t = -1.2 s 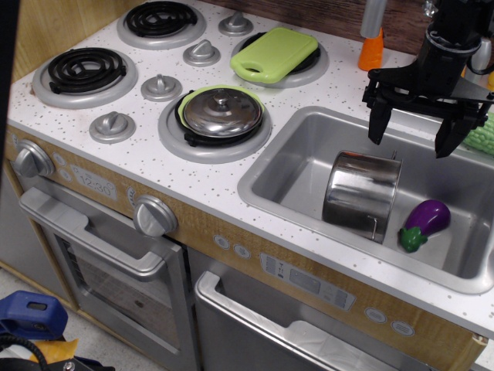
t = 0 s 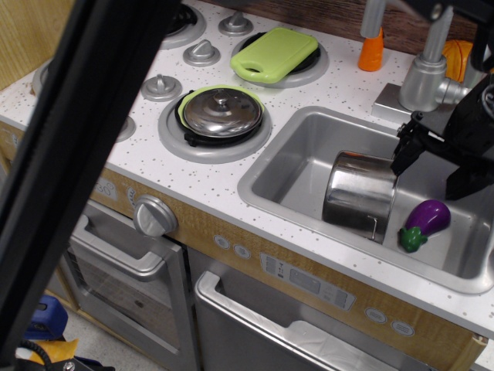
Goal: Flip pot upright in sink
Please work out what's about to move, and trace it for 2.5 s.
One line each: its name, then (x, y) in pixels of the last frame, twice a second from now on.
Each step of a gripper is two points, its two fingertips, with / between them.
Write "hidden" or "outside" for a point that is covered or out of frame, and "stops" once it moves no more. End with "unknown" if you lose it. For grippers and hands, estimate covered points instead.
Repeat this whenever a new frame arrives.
stainless steel pot: (361, 196) (361, 194) (359, 193) (356, 192) (357, 185) (378, 190)
black robot gripper: (395, 173)/(450, 199) (373, 182)/(423, 211) (353, 182)/(398, 215) (337, 171)/(376, 203) (324, 165)/(350, 184) (329, 179)/(348, 188)

